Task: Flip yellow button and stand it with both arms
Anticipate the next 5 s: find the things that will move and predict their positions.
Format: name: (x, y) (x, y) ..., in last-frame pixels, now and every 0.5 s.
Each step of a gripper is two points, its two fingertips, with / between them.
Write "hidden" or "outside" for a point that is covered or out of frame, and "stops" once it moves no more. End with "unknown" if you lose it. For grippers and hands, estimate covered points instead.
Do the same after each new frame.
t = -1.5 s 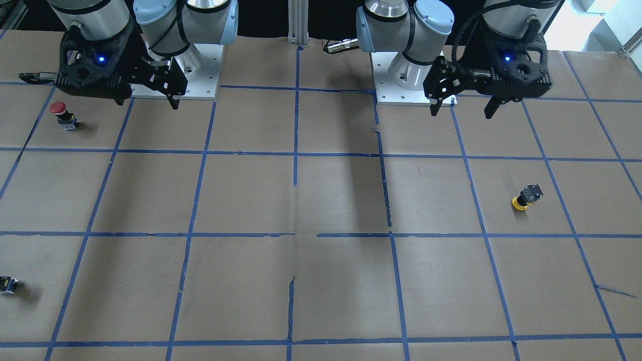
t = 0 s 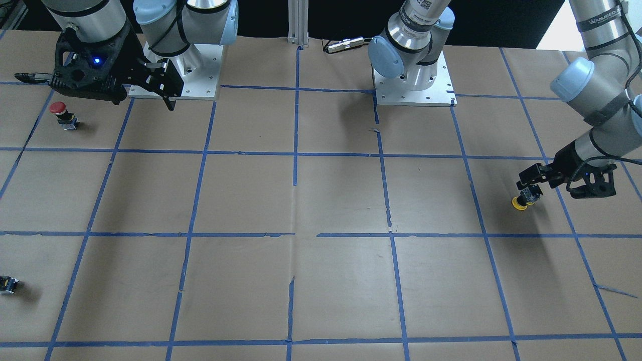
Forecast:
yellow push button: (528, 198) (528, 198) (527, 199) (525, 202) (486, 191) (424, 163) (350, 113) (276, 62) (262, 52) (259, 49) (257, 47)
robot's left gripper: (548, 186)/(519, 187) (541, 191)/(514, 192) (535, 193)/(522, 194) (534, 197)/(522, 196) (478, 182)/(466, 178) (380, 126)/(373, 118) (309, 79)/(303, 66) (280, 57)/(275, 41) (276, 54)/(272, 37) stops
robot's right gripper: (171, 106)/(122, 101) (167, 107)/(118, 101) (167, 108)/(118, 102) (167, 110)/(118, 104) (167, 111)/(119, 106) (177, 121)/(134, 108) (215, 121)/(188, 102) (214, 115)/(206, 90) (223, 91)/(225, 63) (228, 81)/(230, 53) (232, 70)/(236, 41)

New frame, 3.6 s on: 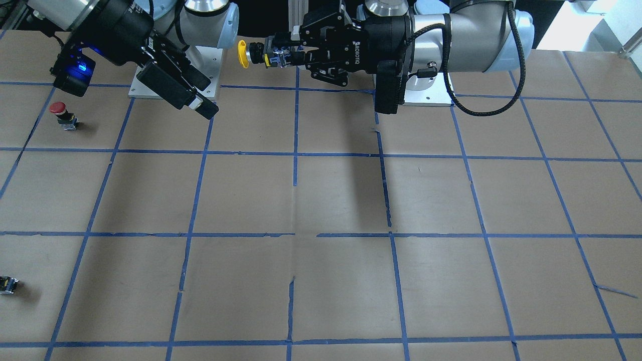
yellow push button: (265, 54) (262, 52) (259, 49) (257, 47) (256, 44) (255, 41) (255, 37) (255, 34) (244, 46) (230, 61) (201, 83)
robot's left gripper: (279, 56)/(274, 40) (276, 54)/(271, 37) (274, 53)/(270, 36) (273, 50)/(268, 33) (272, 47)/(268, 29) (272, 43)/(268, 24) (272, 42)/(268, 23) (271, 41)/(267, 23) (273, 47)/(268, 22) (290, 61)/(278, 13) (337, 89)/(310, 52)
robot's right gripper: (214, 111)/(208, 86) (225, 88)/(227, 59) (229, 80)/(231, 51) (233, 69)/(236, 40) (238, 63)/(242, 35) (242, 57)/(245, 34) (240, 48)/(244, 22) (246, 46)/(248, 31) (246, 46)/(248, 33) (239, 53)/(241, 41) (191, 99)/(185, 90)

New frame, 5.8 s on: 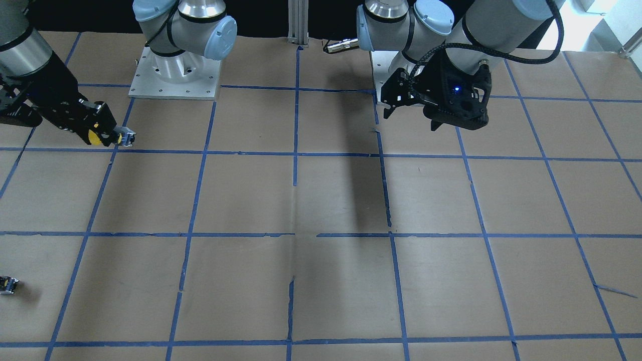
yellow push button: (111, 137) (75, 166) (38, 195) (33, 201) (35, 201) (37, 198) (39, 193) (41, 187) stops
robot's left gripper: (440, 132)/(396, 124) (470, 132)/(422, 131) (473, 130)/(426, 129) (469, 131)/(423, 131) (465, 134)/(420, 134) (462, 136)/(418, 135) (459, 138)/(414, 137) (448, 143)/(403, 141) (443, 154)/(397, 151) (449, 135)/(402, 130) (453, 124)/(405, 118)
robot's right gripper: (105, 148)/(88, 147) (73, 172)/(53, 173) (43, 197)/(23, 199) (29, 212)/(8, 215) (40, 207)/(20, 209) (37, 199)/(17, 200) (43, 196)/(23, 197) (45, 195)/(25, 196) (52, 188)/(8, 190) (41, 181)/outside (29, 172)/outside

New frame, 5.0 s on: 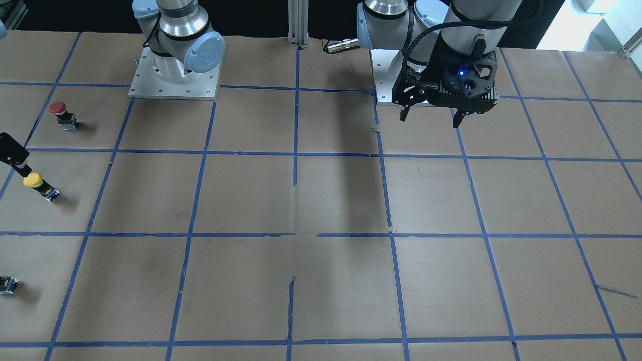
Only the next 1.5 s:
robot's right gripper: (28, 174)/outside (70, 146)/(27, 139) (145, 103)/(97, 98) (170, 83)/(122, 80)

